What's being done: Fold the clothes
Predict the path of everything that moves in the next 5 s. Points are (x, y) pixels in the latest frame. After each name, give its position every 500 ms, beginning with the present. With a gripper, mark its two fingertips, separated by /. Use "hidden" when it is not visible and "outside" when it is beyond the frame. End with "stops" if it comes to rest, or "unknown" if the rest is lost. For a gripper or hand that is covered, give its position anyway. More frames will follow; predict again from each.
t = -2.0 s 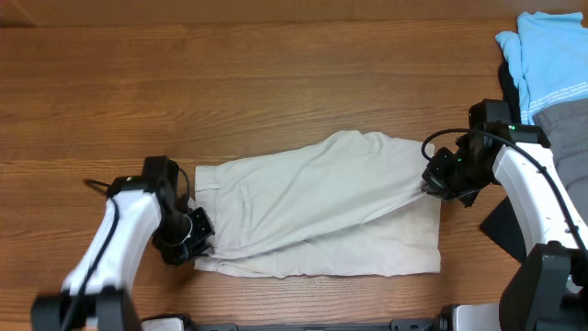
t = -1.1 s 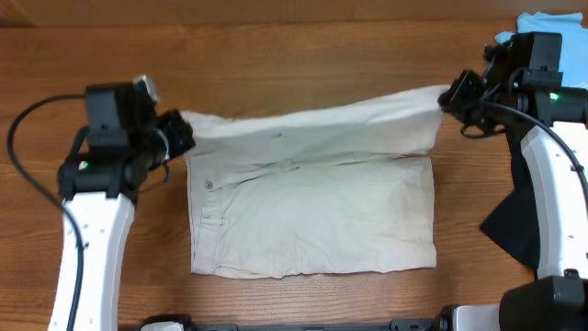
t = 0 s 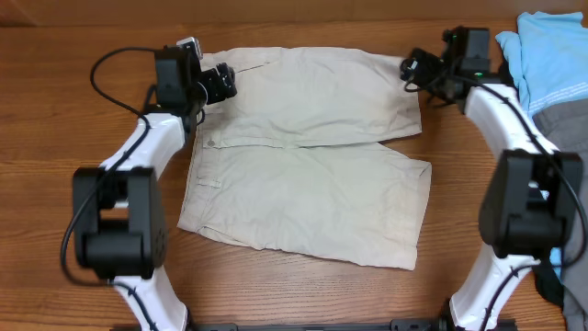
robot's left gripper: (201, 82)/(231, 73) (210, 99)/(213, 98) (227, 139)/(227, 139) (226, 143)/(226, 143) (223, 122)/(223, 122) (213, 141)/(213, 141) (179, 173)/(219, 164) (174, 177)/(225, 164) stops
robot's right gripper: (405, 67)/(435, 82) (419, 97)/(419, 97) (417, 135)/(417, 135) (422, 143)/(422, 143) (404, 126)/(404, 126) (403, 139)/(404, 140) (429, 147)/(451, 156) (422, 202)/(444, 216) (405, 240)/(426, 262) (401, 247)/(420, 271) (395, 252)/(414, 276)

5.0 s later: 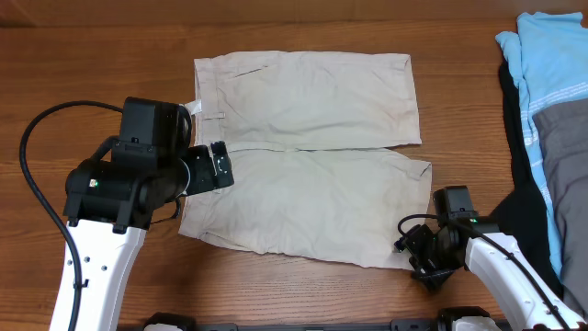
robot's left gripper: (178, 176)/(228, 163) (178, 176)/(228, 163) (178, 176)/(228, 163) (178, 166)/(229, 153) (179, 229)/(220, 209) (187, 248)/(212, 224) (194, 239)/(213, 216) (193, 239)/(213, 218) (182, 249)/(206, 229) (180, 244)/(205, 223) (189, 235)/(199, 226)
robot's right gripper: (395, 252)/(414, 276) (402, 257)/(409, 267) (405, 261)/(405, 261) stops

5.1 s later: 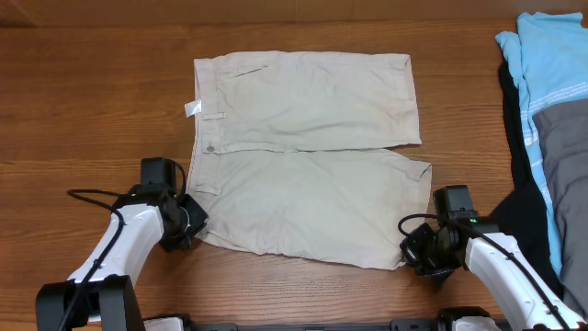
beige shorts: (308, 157) (306, 158) (298, 164) (293, 153) (287, 143) (280, 142) (276, 141) stops
robot's left gripper: (192, 233)/(198, 227) (195, 237)/(198, 234) (187, 255)/(190, 252) (169, 214)/(171, 212) (169, 178)/(171, 176) (163, 162)/(165, 160) (157, 153)/(169, 143) (145, 120)/(166, 106) (213, 131)/(213, 131) (228, 120)/(228, 120) (217, 93)/(217, 93)
robot's right gripper: (406, 262)/(406, 262) (416, 251)/(416, 251) (431, 233)/(431, 233) (439, 178)/(440, 178) (420, 110)/(420, 110) (381, 93)/(381, 94) (369, 91)/(372, 93) (360, 84)/(385, 95) (377, 124)/(377, 124) (375, 168)/(375, 168) (377, 179)/(377, 179)

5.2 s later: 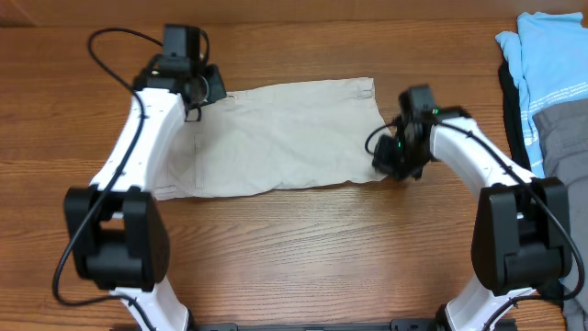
beige shorts: (276, 140) (276, 140) (276, 140) (276, 140) (276, 140) (276, 140) (276, 140) (276, 140) (274, 139) (266, 136) (258, 134)
robot's left gripper: (206, 89)/(206, 89) (179, 110)/(179, 110) (177, 121)/(177, 121) (168, 112)/(169, 112) (138, 155)/(177, 136) (136, 168)/(171, 147) (146, 169)/(177, 149) (159, 168)/(179, 156) (171, 162)/(174, 160) (161, 136)/(164, 135) (164, 116)/(168, 114)
robot's right gripper: (378, 168)/(378, 168) (360, 105)/(360, 105) (343, 93)/(343, 93) (345, 85)/(345, 85) (375, 104)/(401, 113) (377, 121)/(414, 133) (378, 122)/(413, 134) (378, 122)/(412, 134) (388, 123)/(389, 124) (325, 132)/(325, 132) (280, 159)/(280, 159)

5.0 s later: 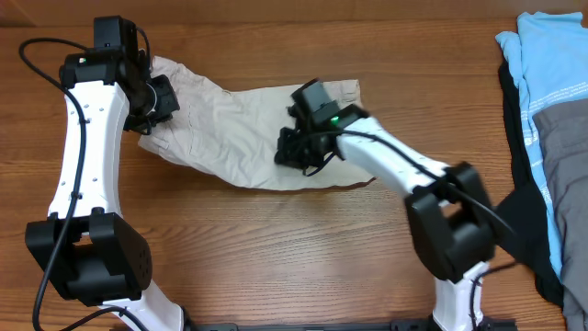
beige shorts: (257, 133) (255, 149) (255, 148) (253, 148) (254, 154) (255, 155) (256, 157) (258, 159) stops
robot's left gripper: (164, 116)/(168, 115) (174, 115)/(178, 114) (178, 113)/(181, 112) (177, 111)/(181, 110) (179, 122)/(182, 121) stops
robot's right gripper: (278, 162)/(278, 162) (259, 191)/(259, 191) (264, 175)/(264, 175) (246, 204)/(246, 204) (259, 182)/(259, 182) (245, 196)/(245, 196) (263, 176)/(263, 176) (252, 154)/(252, 154) (241, 169)/(241, 169) (260, 138)/(260, 138) (242, 144)/(242, 144)

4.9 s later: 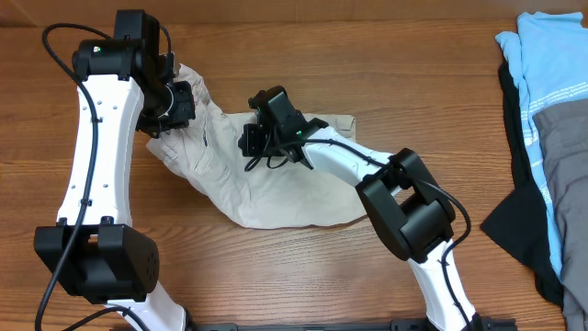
beige shorts: (258, 163) (262, 164) (270, 165) (287, 166) (304, 168) (315, 170) (309, 162) (287, 166) (290, 169) (293, 170) (295, 171)
robot's left gripper: (183, 124)/(186, 123) (188, 125)/(192, 124) (204, 123)/(207, 122) (246, 122)/(249, 122) (288, 126)/(291, 126) (274, 124)/(277, 125) (253, 101)/(256, 101) (241, 106)/(244, 106) (239, 112)/(243, 112) (248, 115)/(251, 116) (252, 117)/(255, 118)
robot's right gripper: (242, 143)/(242, 143) (237, 140)/(237, 140) (344, 117)/(344, 117) (400, 142)/(401, 142) (401, 160)/(402, 160) (351, 156)/(351, 156) (283, 168)/(283, 168) (252, 175)/(252, 175) (306, 160)/(306, 160) (369, 173)/(370, 173) (364, 187)/(364, 187)

